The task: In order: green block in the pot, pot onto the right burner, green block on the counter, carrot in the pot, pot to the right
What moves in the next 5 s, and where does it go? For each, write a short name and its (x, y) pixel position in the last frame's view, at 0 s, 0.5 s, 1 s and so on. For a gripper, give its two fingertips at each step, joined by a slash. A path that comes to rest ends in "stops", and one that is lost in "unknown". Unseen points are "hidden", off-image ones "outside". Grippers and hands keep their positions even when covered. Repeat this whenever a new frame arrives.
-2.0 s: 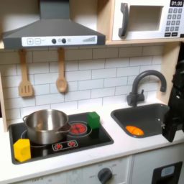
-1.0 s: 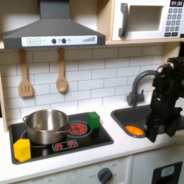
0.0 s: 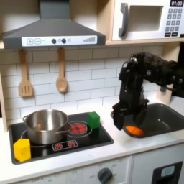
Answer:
green block: (94, 120) (94, 120) (94, 120) (94, 120) (94, 120) (94, 120) (94, 120) (94, 121) (94, 121) (95, 120) (98, 112)
gripper: (120, 127)/(135, 123) (110, 122)/(124, 118) (102, 117)/(116, 113) (96, 113)/(109, 108) (94, 111)/(107, 107) (91, 116)/(104, 112) (89, 121)/(102, 117) (87, 122)/(99, 118) (90, 126)/(98, 123) (92, 125)/(99, 123) (94, 117)/(101, 116)

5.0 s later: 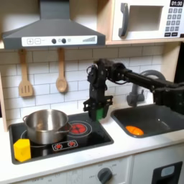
green block: (98, 112) (97, 108) (88, 105) (79, 104) (69, 105) (62, 108) (57, 112) (42, 125) (39, 128) (44, 128) (48, 129)
steel pot: (47, 127) (47, 127) (47, 127) (47, 127) (47, 127) (47, 127) (47, 127) (47, 127) (47, 127) (51, 127) (56, 127)
gripper: (94, 117)/(101, 116) (93, 112)/(99, 110) (84, 110)/(90, 108) (75, 110)/(81, 107) (65, 111)/(71, 108) (56, 113)/(63, 110) (52, 118)/(59, 115) (47, 124)/(59, 118) (49, 127)/(58, 123) (57, 128)/(57, 128) (68, 126)/(68, 126)

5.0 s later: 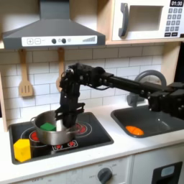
green block: (48, 129) (56, 127) (64, 126) (67, 125) stops
steel pot: (56, 127) (64, 126) (72, 125) (75, 125) stops
gripper: (68, 126)/(68, 126) (79, 124)/(79, 124) (88, 121)/(88, 121) (89, 113)/(95, 111) (90, 111)/(101, 107) (90, 111)/(101, 107) (92, 112)/(102, 108) (81, 108)/(91, 103) (72, 107)/(82, 102) (69, 110)/(79, 105) (68, 117)/(78, 112)

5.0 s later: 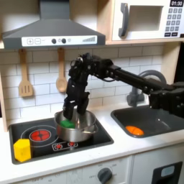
green block: (67, 125) (67, 125) (67, 125) (67, 125) (67, 125) (66, 125) (66, 125) (67, 125) (68, 125) (70, 126) (71, 126)
gripper: (68, 117)/(78, 112) (62, 118)/(73, 113) (61, 119)/(72, 114) (62, 122)/(73, 117) (63, 127)/(75, 121) (63, 127)/(75, 122) (66, 127)/(78, 122) (70, 126)/(81, 121) (66, 123)/(77, 118) (65, 125)/(76, 120) (64, 126)/(75, 121)

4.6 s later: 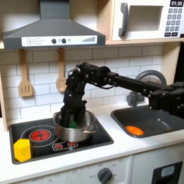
green block: (70, 126) (71, 126) (72, 126) (73, 126) (74, 118) (82, 107) (94, 104) (109, 104) (112, 108) (112, 113) (109, 121)
gripper: (64, 125)/(75, 120) (64, 127)/(75, 122) (67, 127)/(72, 124) (69, 126)/(74, 123) (72, 116)/(77, 114) (78, 104)/(84, 102) (92, 100)/(98, 98) (106, 102)/(112, 100) (110, 106)/(116, 105) (109, 110)/(115, 109) (106, 112)/(118, 110)

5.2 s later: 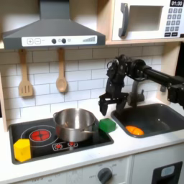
gripper: (105, 113)/(117, 111) (111, 113)/(124, 110) (123, 117)/(136, 115) (134, 121)/(147, 118) (137, 119)/(149, 115) (134, 121)/(145, 116) (131, 125)/(141, 121) (130, 127)/(139, 123) (129, 131)/(138, 127) (131, 131)/(138, 128) (132, 130)/(137, 127)

